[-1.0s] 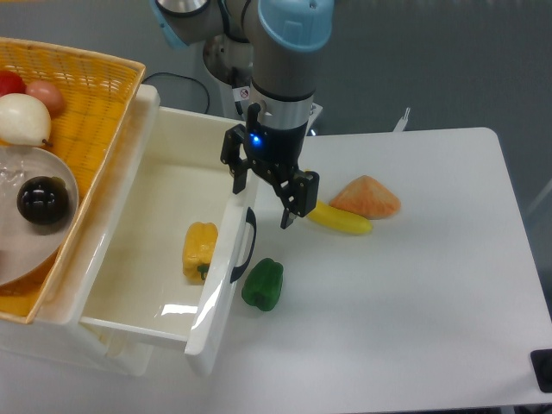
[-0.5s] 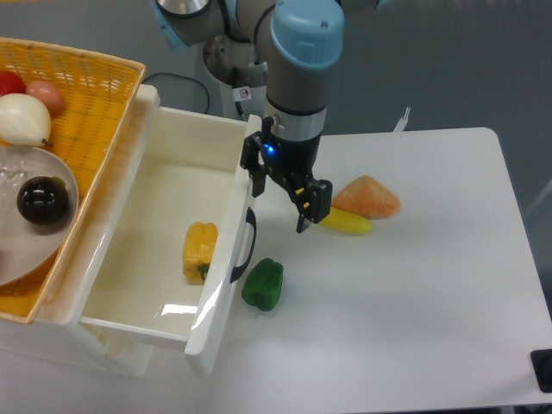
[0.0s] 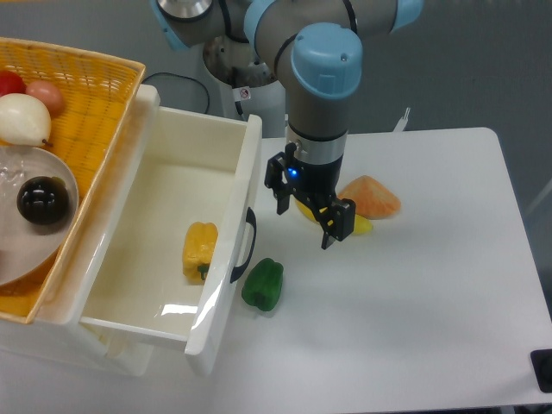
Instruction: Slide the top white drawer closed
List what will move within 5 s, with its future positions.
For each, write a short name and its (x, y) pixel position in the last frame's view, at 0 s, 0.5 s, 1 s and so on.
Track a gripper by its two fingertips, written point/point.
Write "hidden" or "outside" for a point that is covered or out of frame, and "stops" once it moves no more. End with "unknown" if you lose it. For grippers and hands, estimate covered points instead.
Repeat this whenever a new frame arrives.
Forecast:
white drawer with black handle: (172, 235) (172, 235) (172, 235) (172, 235) (172, 235) (172, 235) (172, 235) (171, 234) (164, 234) (154, 233) (144, 230)
yellow bell pepper: (200, 252) (200, 252) (200, 252) (200, 252) (200, 252) (200, 252) (200, 252) (199, 252) (192, 251) (181, 249) (172, 246)
gripper: (333, 245)/(291, 213) (352, 247)/(310, 217) (369, 252)/(322, 229) (364, 254)/(313, 250) (344, 272)/(295, 265) (339, 278)/(290, 270) (334, 280)/(284, 271) (329, 279)/(280, 270) (318, 280)/(270, 269) (308, 279)/(259, 268) (300, 275)/(251, 263)

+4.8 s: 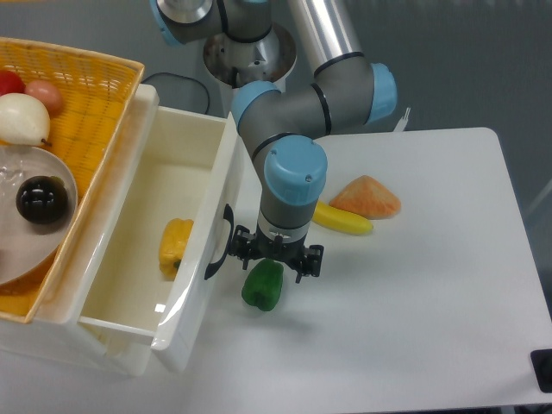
white drawer with black handle: (148, 231) (135, 228) (128, 226) (118, 225) (106, 224) (92, 221) (85, 220) stops
yellow bell pepper: (177, 248) (163, 244) (156, 243) (147, 242) (134, 240) hidden hidden hidden hidden hidden hidden
gripper: (305, 276)/(256, 264) (291, 274)/(242, 261) (283, 269)/(235, 256) (276, 271)/(228, 257) (260, 273)/(212, 256) (247, 273)/(200, 255) (238, 272)/(191, 253) (235, 272)/(188, 253) (258, 276)/(210, 258) (319, 261)/(272, 238) (397, 222)/(363, 187)

